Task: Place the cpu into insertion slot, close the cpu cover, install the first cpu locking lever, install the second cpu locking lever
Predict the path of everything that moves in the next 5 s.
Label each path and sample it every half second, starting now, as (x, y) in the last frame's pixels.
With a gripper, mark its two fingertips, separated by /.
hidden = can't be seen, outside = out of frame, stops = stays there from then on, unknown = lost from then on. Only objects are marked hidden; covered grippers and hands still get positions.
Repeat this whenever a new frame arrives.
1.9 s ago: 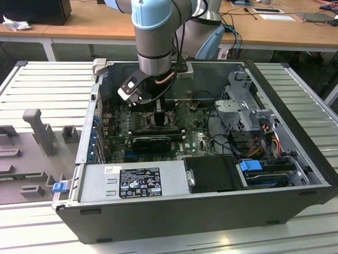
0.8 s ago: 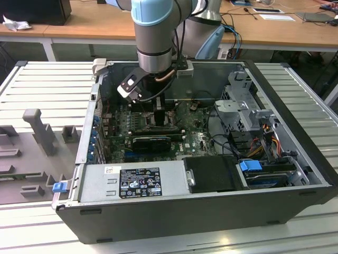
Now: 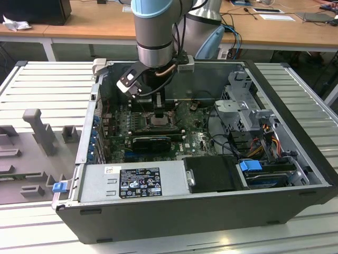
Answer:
gripper: (160, 119)/(159, 114) (160, 116)/(160, 116) (160, 115)/(160, 115) (160, 113)/(160, 113) (161, 113)/(161, 113) (162, 112)/(162, 112) (162, 111)/(162, 111) (162, 111)/(162, 110) (162, 109)/(162, 109) stops

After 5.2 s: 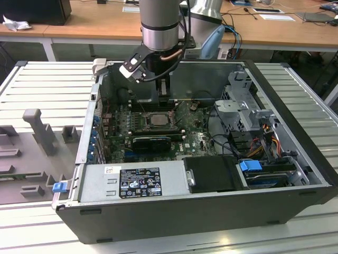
gripper: (163, 107)/(163, 107) (165, 106)/(165, 106) (165, 105)/(165, 105) (167, 105)/(167, 105) (167, 104)/(167, 103) (169, 103)/(169, 103) (170, 103)/(170, 102) (172, 102)/(172, 102) (173, 101)/(172, 101) (175, 100)/(175, 100) (177, 100)/(177, 100)

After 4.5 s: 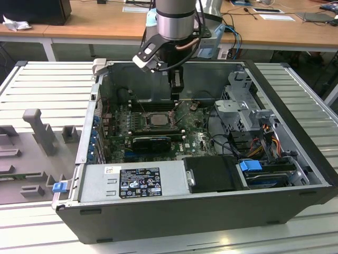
gripper: (175, 100)/(175, 100) (177, 100)/(177, 100) (179, 98)/(179, 98) (181, 98)/(181, 98) (185, 98)/(184, 98) (188, 98)/(188, 98) (191, 98)/(191, 98) (193, 98)/(193, 97) (194, 97)/(194, 97) stops

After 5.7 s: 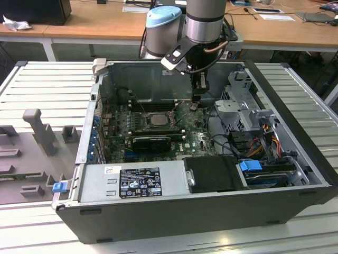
metal CPU socket cover: (180, 112) (180, 112) (180, 112) (180, 112) (178, 112) (176, 111) (174, 111) (172, 111) (171, 111) (169, 111) (165, 112)
gripper: (196, 101)/(196, 101) (195, 102)/(195, 102) (195, 105)/(195, 105) (192, 107)/(192, 107) (191, 110)/(191, 109) (187, 110)/(187, 110) (185, 110)/(185, 110) (181, 110)/(181, 110) (179, 110)/(179, 110) stops

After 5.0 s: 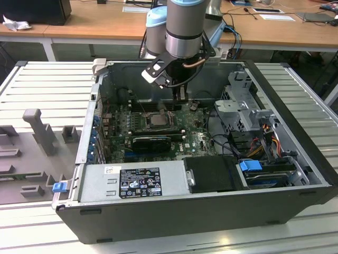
metal CPU socket cover: (165, 112) (163, 115) (160, 118) stops
gripper: (177, 110)/(177, 110) (176, 110)/(176, 110) (175, 110)/(175, 110) (170, 113)/(170, 113) (163, 115)/(163, 115) (161, 115)/(161, 115) (160, 115)/(160, 115) (160, 114)/(160, 114) (160, 113)/(160, 113) (160, 110)/(160, 110) (160, 107)/(160, 107)

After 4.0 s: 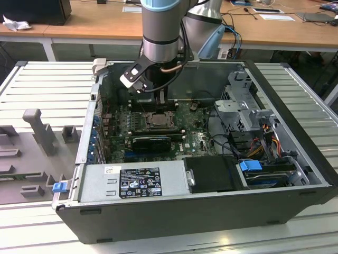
gripper: (160, 113)/(160, 113) (160, 110)/(160, 110) (160, 107)/(160, 107) (160, 104)/(160, 103) stops

